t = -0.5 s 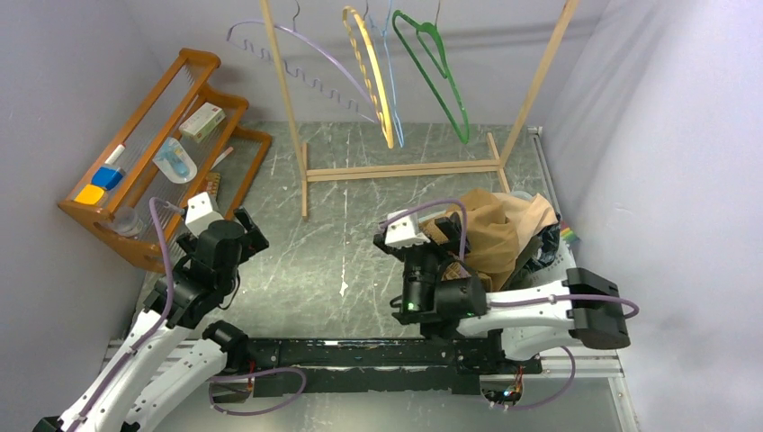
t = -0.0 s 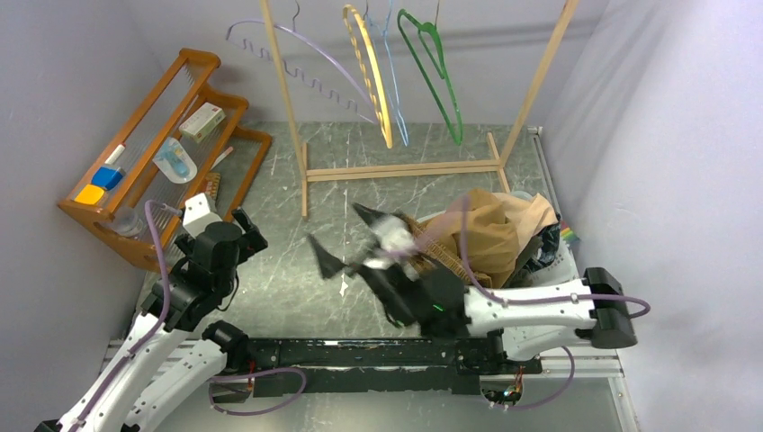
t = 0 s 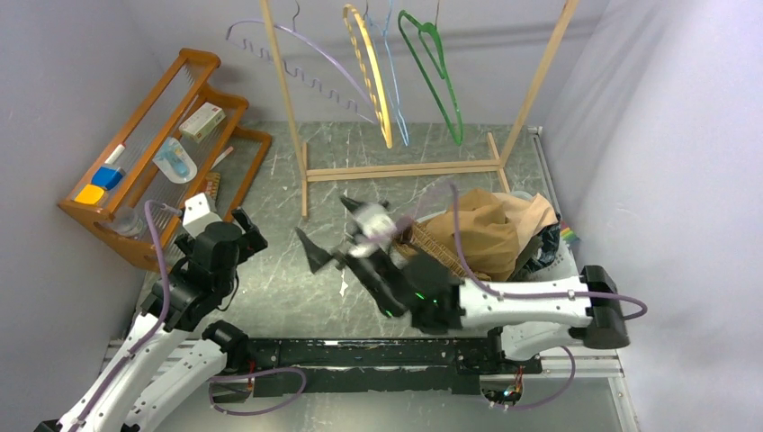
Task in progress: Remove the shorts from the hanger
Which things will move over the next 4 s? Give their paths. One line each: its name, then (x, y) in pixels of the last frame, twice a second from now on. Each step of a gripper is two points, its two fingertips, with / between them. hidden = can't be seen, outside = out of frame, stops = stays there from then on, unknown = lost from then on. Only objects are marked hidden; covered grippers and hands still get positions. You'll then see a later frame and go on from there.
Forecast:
tan shorts: (483, 240) (486, 245) (490, 249) stops
robot's left gripper: (219, 244)/(255, 227) (218, 243)/(254, 227) (219, 244)/(255, 227) (219, 244)/(255, 227) (220, 244)/(256, 227) (222, 241)/(258, 225) (216, 199)/(256, 185) (175, 189)/(214, 168) (163, 196)/(203, 173)
robot's right gripper: (299, 227)/(341, 198) (384, 259)/(411, 247) (456, 218)/(479, 222) (468, 236)/(488, 252) (478, 203)/(507, 224) (477, 178)/(511, 192) (493, 161)/(529, 175) (498, 144)/(537, 150) (488, 144)/(526, 147)

